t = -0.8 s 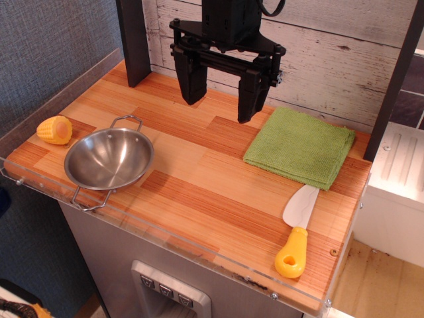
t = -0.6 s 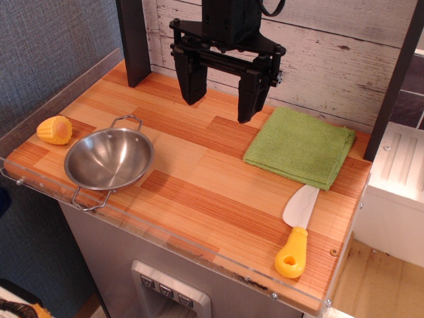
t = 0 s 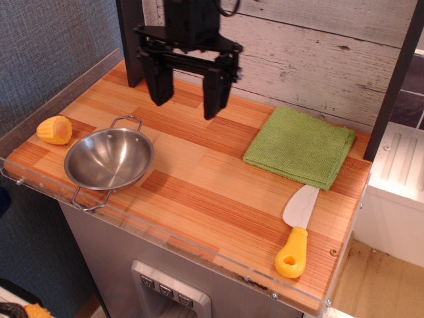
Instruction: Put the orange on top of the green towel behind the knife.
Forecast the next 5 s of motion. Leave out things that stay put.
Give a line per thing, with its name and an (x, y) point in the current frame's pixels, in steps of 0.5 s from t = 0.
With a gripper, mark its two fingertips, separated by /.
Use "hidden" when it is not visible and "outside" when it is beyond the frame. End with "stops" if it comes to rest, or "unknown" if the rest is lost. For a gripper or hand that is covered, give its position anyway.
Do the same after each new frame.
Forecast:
yellow-orange toy corn piece: (55, 131) (55, 131) (55, 131) (55, 131) (55, 131) (56, 130) (58, 130) (53, 99) (95, 69) (217, 72) (292, 83)
black robot gripper: (162, 103)/(211, 117) (93, 99)/(137, 112) (53, 99)/(94, 109) (35, 103)/(74, 112) (26, 113)/(62, 123) (28, 125)/(63, 136) (36, 136)/(69, 147) (33, 110)/(67, 118) (75, 81)/(112, 90) (194, 81)/(233, 94) (267, 87)/(308, 104)

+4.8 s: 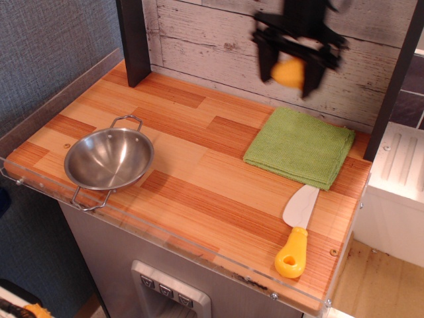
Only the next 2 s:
yellow-orange toy corn piece: (290, 74) (295, 96) (301, 114) (308, 125) (316, 136)
black robot gripper: (266, 81)/(306, 97) (270, 96)/(311, 114) (259, 103)/(301, 122) (227, 100)/(270, 117) (194, 96)/(240, 111)

